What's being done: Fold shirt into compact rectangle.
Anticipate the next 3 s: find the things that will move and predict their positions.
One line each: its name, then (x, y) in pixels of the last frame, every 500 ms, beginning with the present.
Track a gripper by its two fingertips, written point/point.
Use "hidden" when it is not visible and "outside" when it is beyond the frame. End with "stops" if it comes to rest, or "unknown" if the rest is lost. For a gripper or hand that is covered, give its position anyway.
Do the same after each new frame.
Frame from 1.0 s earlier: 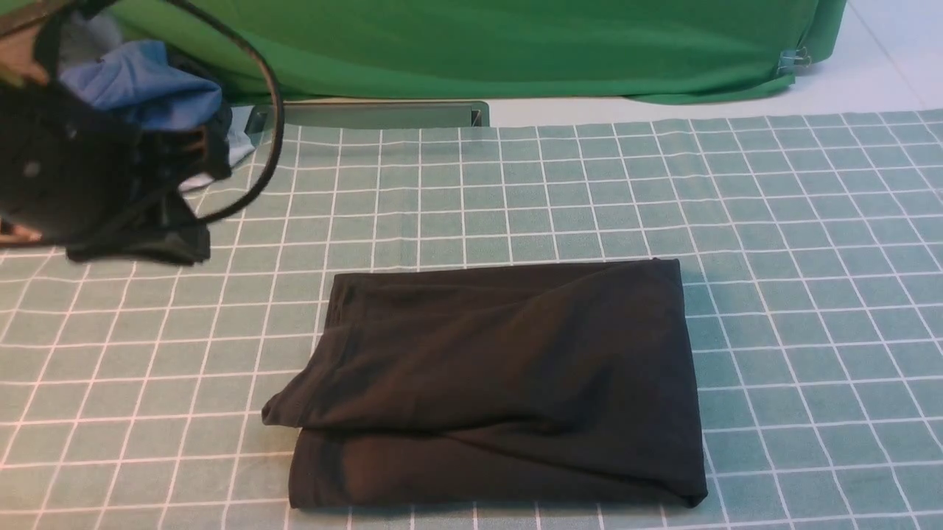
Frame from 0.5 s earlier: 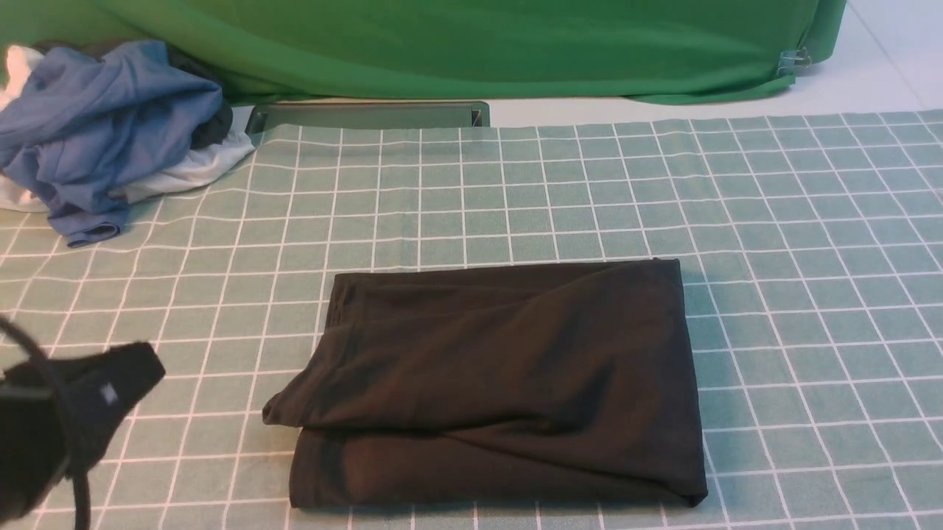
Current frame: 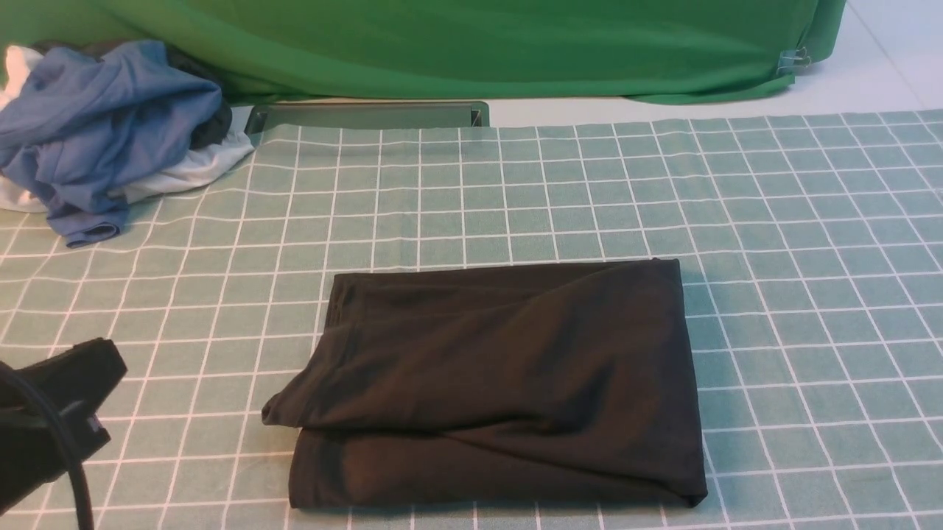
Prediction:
black robot gripper: (109, 342)/(122, 365) (66, 357)/(84, 378) (53, 412)/(73, 429) (38, 440)/(60, 456) (29, 443)/(52, 459) stops

